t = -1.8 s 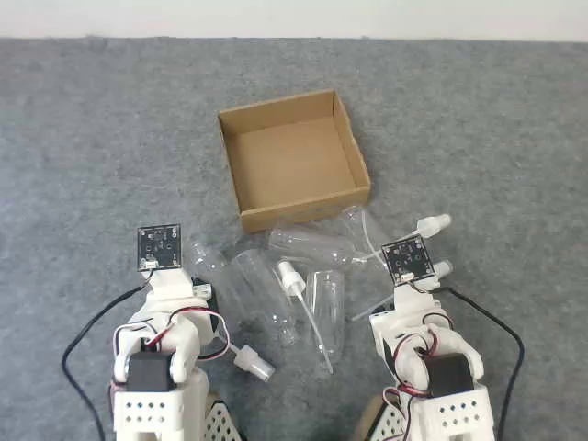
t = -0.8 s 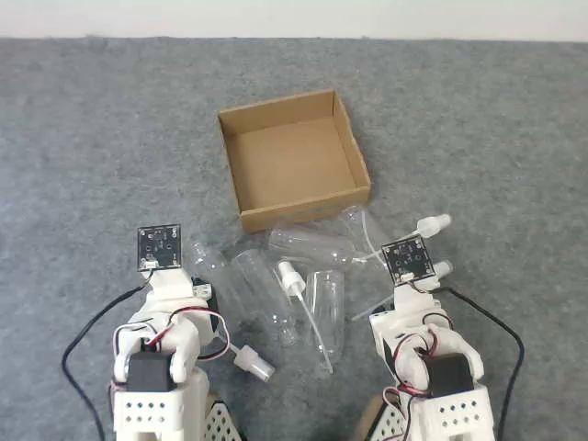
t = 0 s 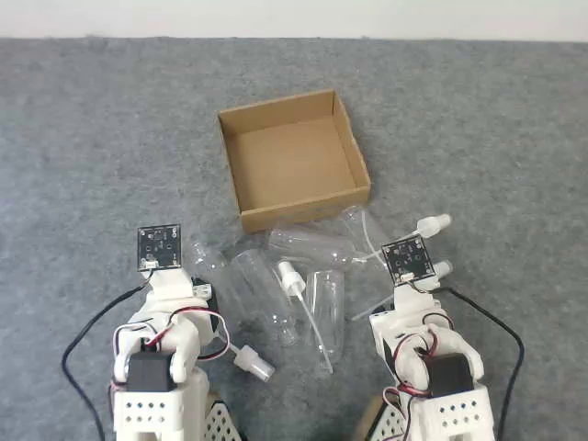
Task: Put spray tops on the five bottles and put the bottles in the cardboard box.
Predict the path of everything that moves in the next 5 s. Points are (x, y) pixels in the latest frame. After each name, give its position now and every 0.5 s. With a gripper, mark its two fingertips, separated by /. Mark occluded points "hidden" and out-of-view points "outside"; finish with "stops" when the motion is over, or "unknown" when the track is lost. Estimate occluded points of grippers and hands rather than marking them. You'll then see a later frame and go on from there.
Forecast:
clear plastic bottle: (372, 243) (372, 243) (372, 243) (372, 243) (372, 243) (372, 243) (372, 243) (372, 243) (371, 245) (368, 244) (364, 232)
white spray top with tube: (395, 278) (395, 278) (395, 278) (395, 278) (395, 278) (395, 278) (395, 278) (395, 278) (390, 286) (385, 293) (384, 299)
right gripper: (395, 296)/(403, 293) (395, 296)/(403, 293) (403, 292)/(411, 290) (421, 277)/(436, 276) (436, 251)/(458, 248) (431, 232)/(457, 225) (403, 223)/(433, 211) (375, 211)/(409, 196) (360, 222)/(393, 208) (346, 227)/(379, 215) (342, 213)/(375, 202)

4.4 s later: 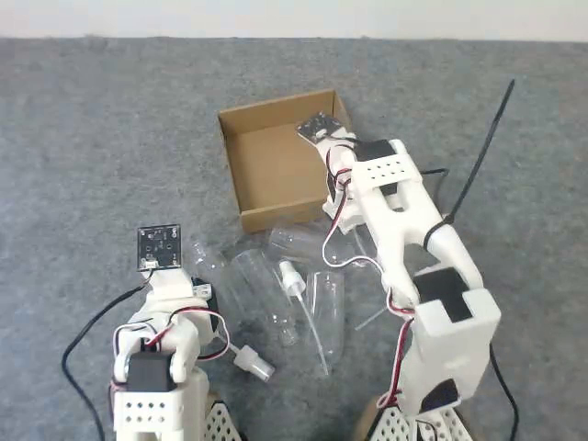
clear plastic bottle: (369, 246) (365, 235) (360, 223) (372, 200) (404, 187) (453, 195) (475, 220) (482, 253) (481, 269) (479, 275) (479, 275)
white spray top with tube: (408, 239) hidden hidden hidden (405, 252) stops
white spray top with tube: (386, 292) (384, 298) (382, 303) (374, 311) stops
right gripper: (347, 230)/(379, 218) (343, 216)/(376, 204) (339, 202)/(372, 191) (359, 176)/(393, 175) (399, 158)/(433, 168) (455, 168)/(483, 189) (483, 203)/(501, 229) (506, 240)/(512, 269) (508, 249)/(516, 284) (503, 247)/(520, 283) (498, 238)/(526, 267)

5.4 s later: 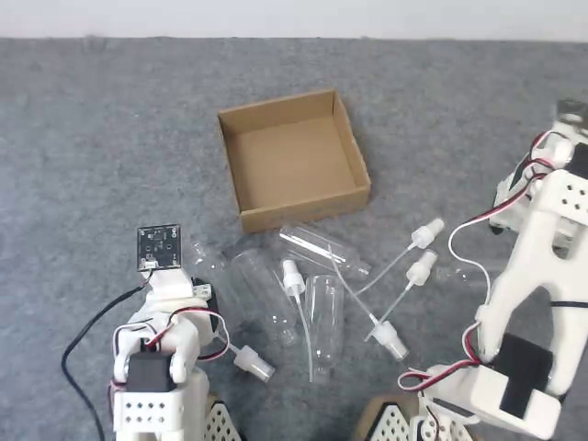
clear plastic bottle: (479, 275) (479, 275) (479, 275) (479, 275) (479, 275) (485, 286) (486, 292) (494, 299) (481, 300) (474, 298) (481, 298)
right gripper: (494, 232)/(531, 254) (479, 265)/(519, 249) (484, 274)/(512, 243) (468, 297)/(495, 259) (465, 300)/(491, 261) (469, 302)/(493, 269) (467, 302)/(500, 274) (465, 296)/(507, 281) (447, 306)/(490, 277) (444, 296)/(479, 272) (453, 300)/(484, 274)

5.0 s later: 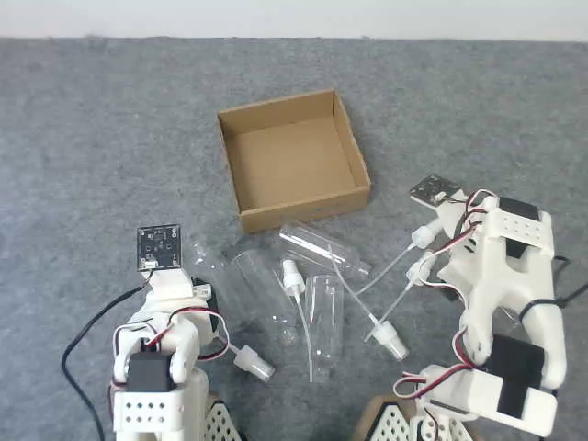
clear plastic bottle: (481, 298) (481, 298) (481, 299) (482, 301) (483, 301) (486, 301) (489, 297) (482, 283) (462, 261) (445, 243) (447, 235)
right gripper: (453, 300)/(484, 274) (454, 299)/(484, 274) (452, 301)/(485, 275) (449, 307)/(485, 276) (449, 309)/(485, 277) (448, 314)/(484, 278) (450, 312)/(485, 277) (451, 294)/(485, 267) (437, 266)/(472, 248) (419, 243)/(457, 233) (421, 227)/(462, 227)

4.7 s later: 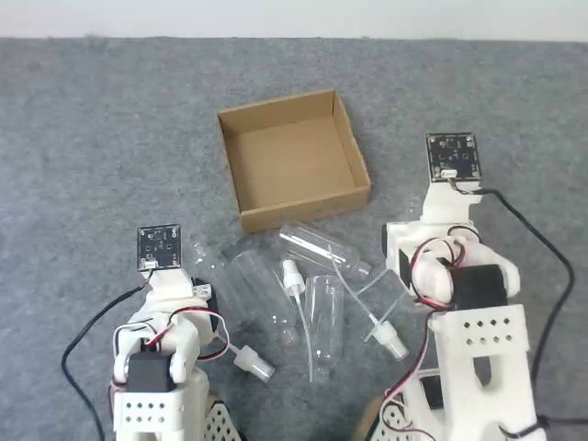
clear plastic bottle: (438, 235) (452, 235) (466, 234) (486, 237) (506, 243) (516, 247) (527, 252) (537, 255) (547, 259) stops
clear plastic bottle: (223, 283) (227, 283) (230, 282) (234, 283) (236, 283) hidden hidden hidden (234, 284) stops
left gripper: (178, 276)/(187, 276) (184, 274)/(194, 275) (190, 273)/(200, 274) (200, 250)/(208, 251) (223, 226)/(234, 230) (265, 223)/(284, 237) (306, 219)/(331, 241) (344, 214)/(370, 237) (382, 209)/(408, 234) (398, 214)/(422, 237) (400, 224)/(420, 244)
right gripper: (412, 234)/(450, 227) (427, 223)/(470, 227) (443, 211)/(489, 227) (470, 207)/(516, 233) (498, 209)/(541, 243) (517, 213)/(556, 252) (534, 217)/(569, 260) (543, 219)/(576, 263) (553, 221)/(583, 266) stops

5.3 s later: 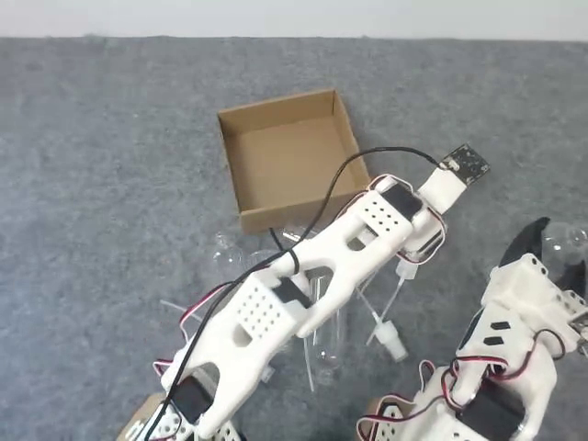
clear plastic bottle: (548, 257) (548, 257) (548, 257) (543, 255) (533, 252) (522, 247) (496, 238) (481, 234) stops
white spray top with tube: (398, 251) (393, 250) hidden hidden (250, 179) (196, 187) hidden (152, 263) (152, 268) stops
left gripper: (401, 230)/(418, 248) (402, 227)/(413, 239) (396, 209)/(408, 220) (382, 178)/(395, 188) (297, 154)/(313, 161) (196, 159)/(212, 160) (150, 188)/(166, 187) (147, 221)/(163, 221) (147, 239)/(166, 241) (145, 248)/(168, 251) (143, 249)/(171, 254)
right gripper: (548, 218)/(583, 260) (548, 218)/(583, 260) (548, 218)/(583, 260) (541, 216)/(577, 257) (532, 213)/(568, 252) (519, 208)/(556, 244) (484, 203)/(525, 231) (464, 202)/(507, 226) stops

